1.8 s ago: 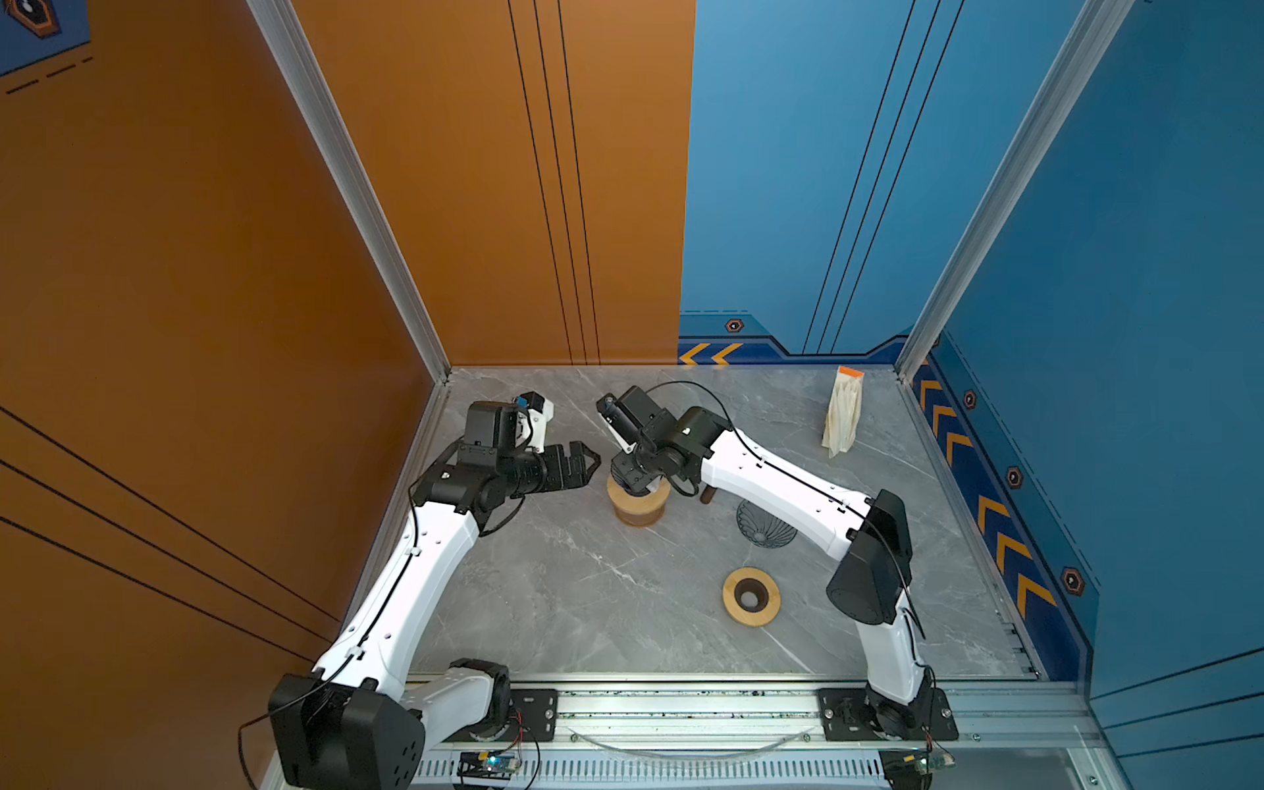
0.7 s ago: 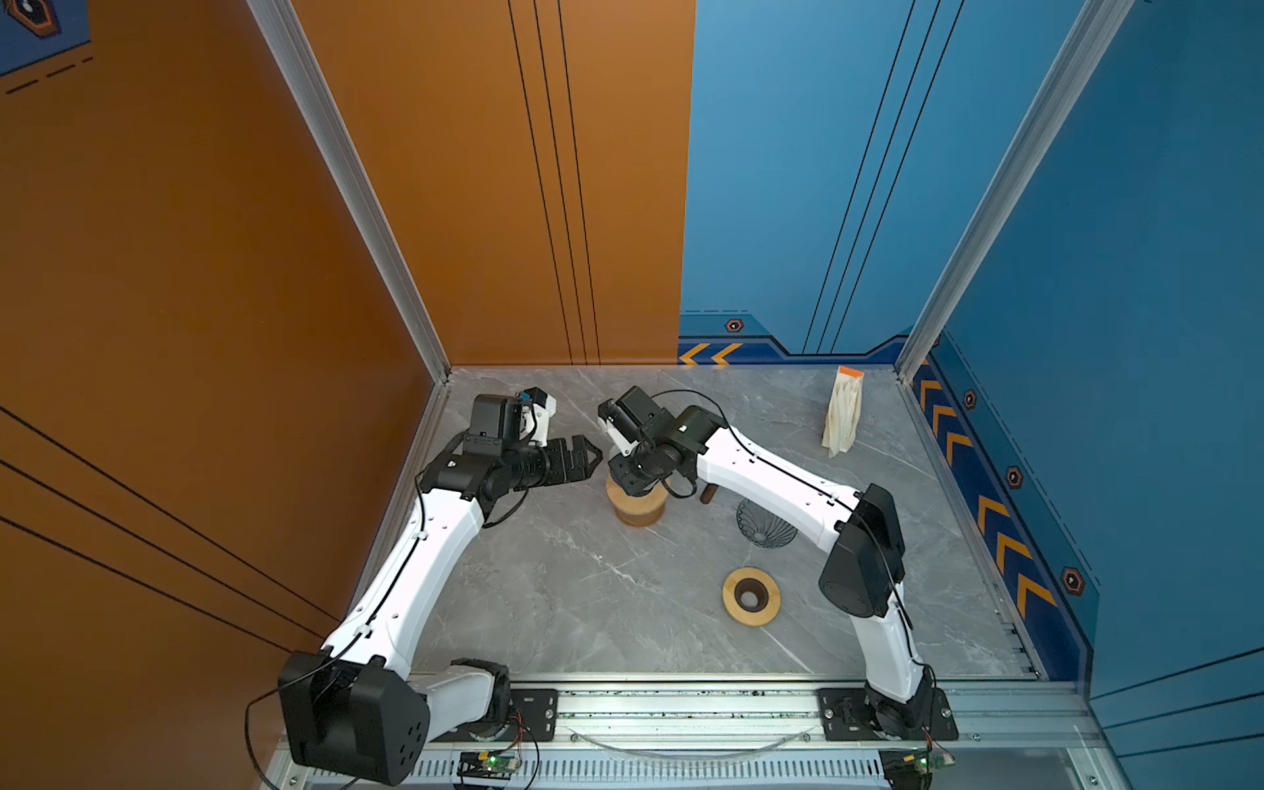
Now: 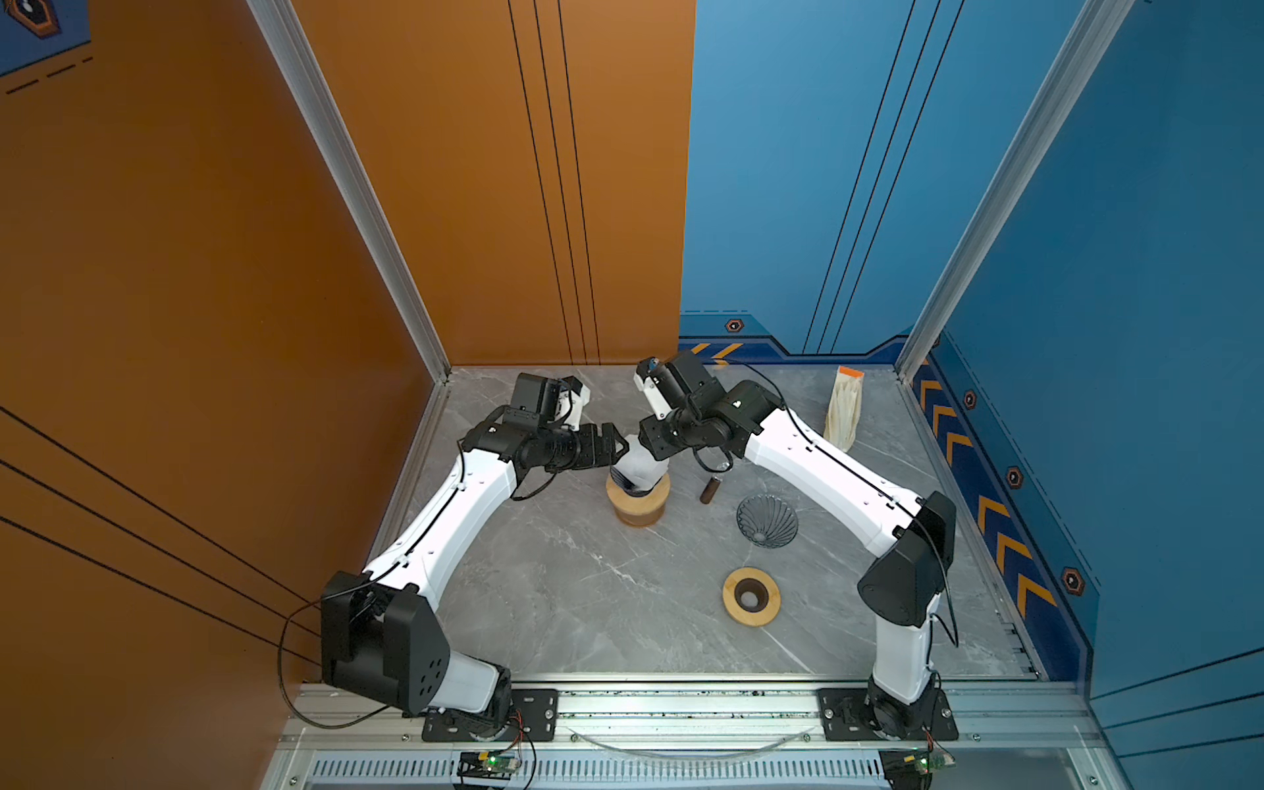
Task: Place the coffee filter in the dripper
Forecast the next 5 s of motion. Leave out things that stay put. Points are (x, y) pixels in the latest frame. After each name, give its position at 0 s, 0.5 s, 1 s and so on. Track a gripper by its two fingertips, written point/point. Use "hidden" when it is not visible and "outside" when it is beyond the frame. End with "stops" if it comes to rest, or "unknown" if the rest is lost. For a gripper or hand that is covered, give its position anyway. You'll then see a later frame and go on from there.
robot's left gripper: (588, 454)/(628, 448) (594, 466)/(628, 459) (588, 475)/(622, 469) (589, 480)/(621, 474) (590, 477)/(622, 471) (591, 465)/(624, 459) (588, 443)/(623, 439) (591, 456)/(626, 457) (608, 484)/(640, 490) (609, 516)/(645, 524) (631, 540)/(669, 558)
robot's right gripper: (644, 439)/(662, 430) (652, 445)/(671, 439) (650, 461)/(669, 456) (650, 464)/(668, 459) (649, 472)/(668, 467) (645, 461)/(668, 455) (655, 446)/(681, 439) (713, 454)/(740, 451) (765, 494)/(792, 498) (779, 561)/(803, 572) (769, 599)/(790, 615)

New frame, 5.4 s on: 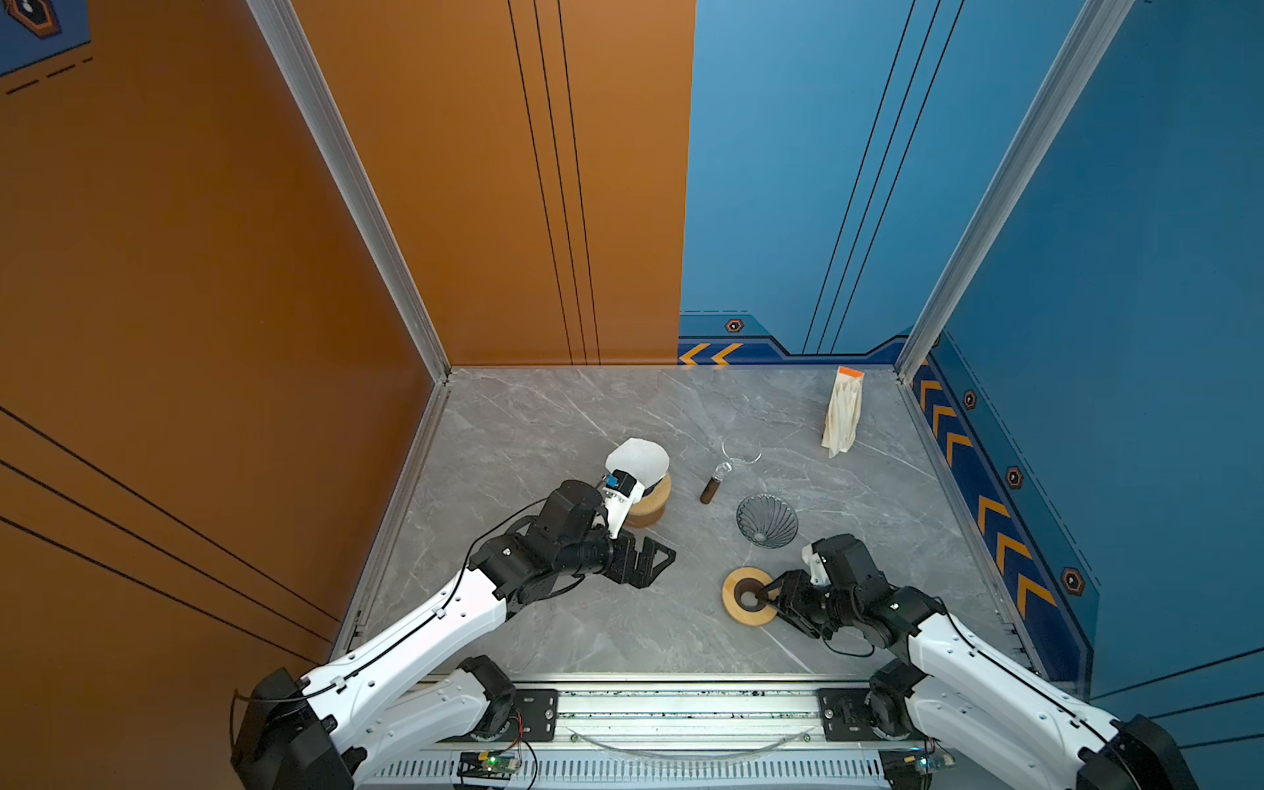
wooden ring holder: (751, 596) (749, 594) (745, 591) (743, 589) (745, 583) (743, 525) (749, 456) (741, 436) stops
robot's left gripper: (634, 539)/(674, 557) (637, 537)/(677, 552) (642, 530)/(681, 545) (642, 531)/(682, 544) (641, 530)/(681, 543) (638, 503)/(679, 520) (621, 466)/(666, 480) (627, 452)/(670, 465) stops
robot's right gripper: (759, 597)/(776, 612) (760, 602)/(770, 612) (759, 596)/(765, 602) (756, 591)/(759, 594) (757, 584)/(760, 586) (757, 525)/(760, 527) (762, 457)/(765, 459) (752, 437)/(754, 439) (750, 434)/(752, 437) (749, 433)/(751, 436) (750, 441)/(755, 447)

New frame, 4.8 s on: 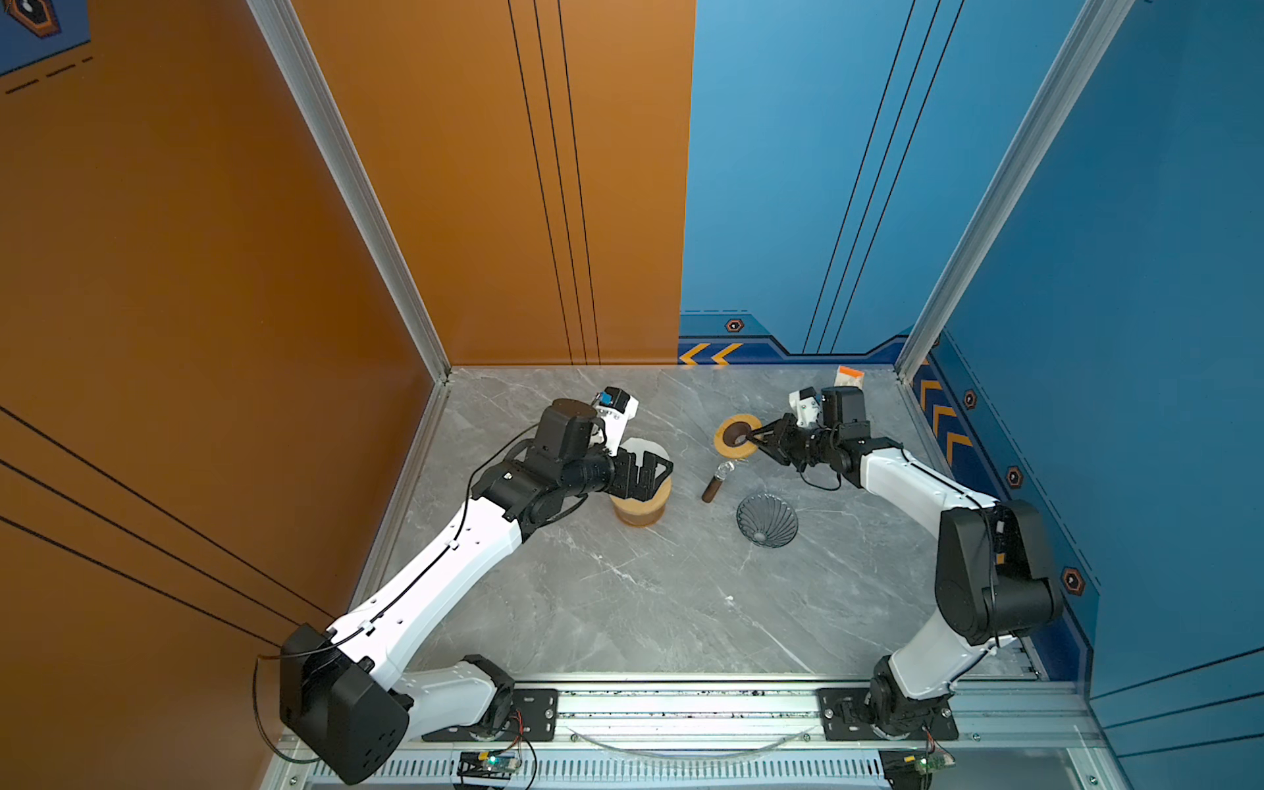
robot's left gripper: (628, 455)/(671, 468) (629, 455)/(672, 468) (627, 454)/(671, 468) (629, 440)/(674, 455) (630, 429)/(675, 445) (621, 460)/(665, 476) (611, 486)/(655, 501) (608, 491)/(653, 506) (610, 493)/(655, 507) (614, 497)/(659, 511) (629, 483)/(674, 499)
robot's right gripper: (749, 437)/(753, 441) (752, 440)/(759, 447) (761, 441)/(769, 450) (771, 439)/(780, 449) (794, 446)/(812, 455) (794, 507)/(819, 515) (779, 526)/(801, 533) (774, 526)/(788, 530) (776, 525)/(783, 528) (778, 526)/(780, 527) (786, 508)/(787, 509)

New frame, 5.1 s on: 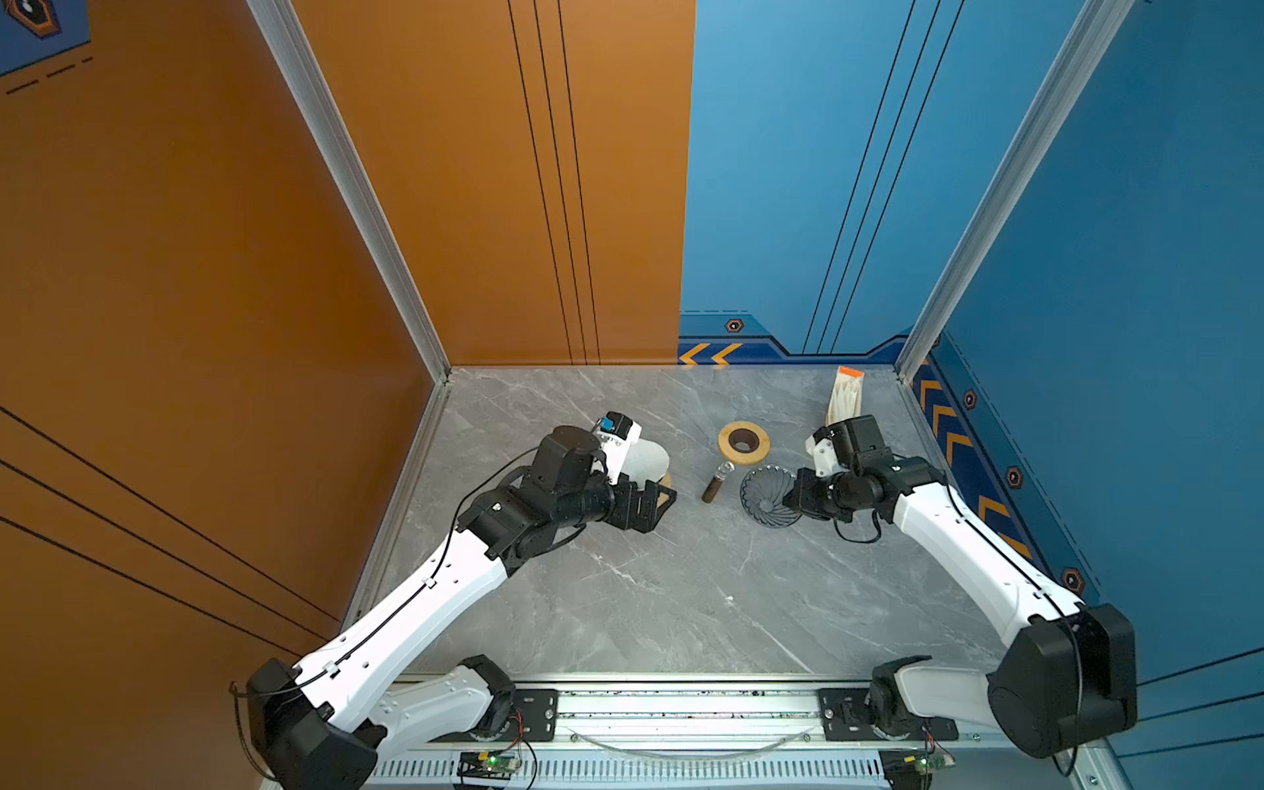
wooden ring holder: (743, 442) (743, 442) (743, 442) (743, 442) (749, 448) (756, 458) (763, 470) (765, 481) stops
ribbed glass dripper: (770, 496) (767, 451) (760, 434) (751, 427) (751, 434) (756, 444) (763, 454) (764, 465) (765, 470) stops
glass carafe with brown handle: (735, 456) (735, 456) (735, 456) (735, 456) (739, 463) (744, 471) (751, 481) (753, 493) stops
robot's left gripper: (630, 480)/(675, 497) (635, 473)/(680, 489) (638, 469)/(683, 485) (638, 469)/(683, 486) (635, 466)/(679, 483) (636, 468)/(680, 484) (641, 471)/(683, 487) (651, 453)/(693, 469) (688, 442)/(730, 458) (723, 447)/(762, 459) (732, 455)/(762, 462)
robot's right gripper: (787, 501)/(789, 502) (785, 453)/(786, 453) (768, 431)/(769, 432) (764, 433)/(765, 434) (768, 440)/(771, 441) (771, 454)/(774, 455) (780, 461)/(783, 462) (781, 476)/(784, 477) (779, 472)/(789, 475) (791, 464)/(801, 466) (795, 464)/(802, 466)

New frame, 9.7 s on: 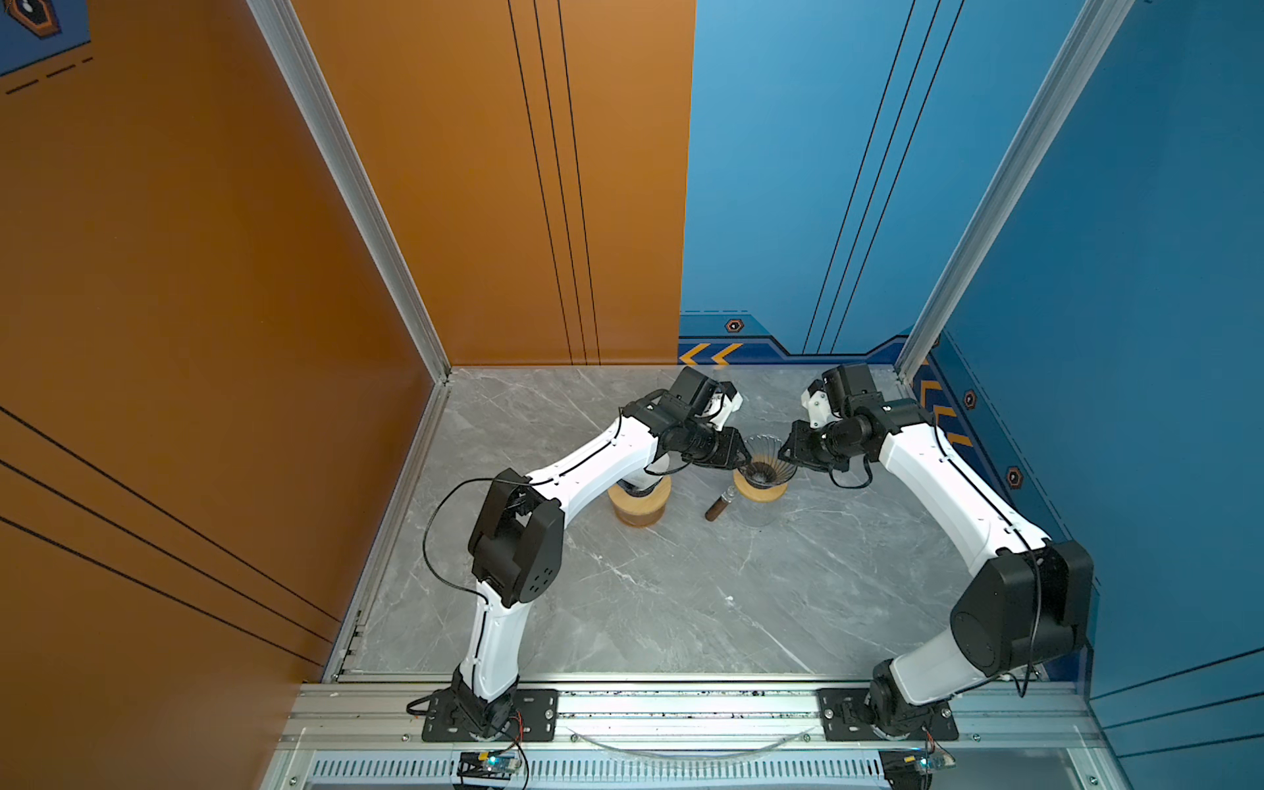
robot's left gripper: (738, 460)/(751, 461) (734, 447)/(762, 451) (724, 418)/(766, 428) (687, 442)/(731, 455) (658, 462)/(703, 474) stops
robot's right gripper: (781, 455)/(793, 458) (811, 434)/(825, 437) (837, 432)/(849, 433) (831, 437)/(841, 437) (827, 448)/(839, 448) (827, 441)/(837, 441) (831, 442)/(836, 442) (835, 441)/(836, 441) (836, 439)/(837, 439) (836, 439)/(837, 439) (821, 440)/(830, 440)

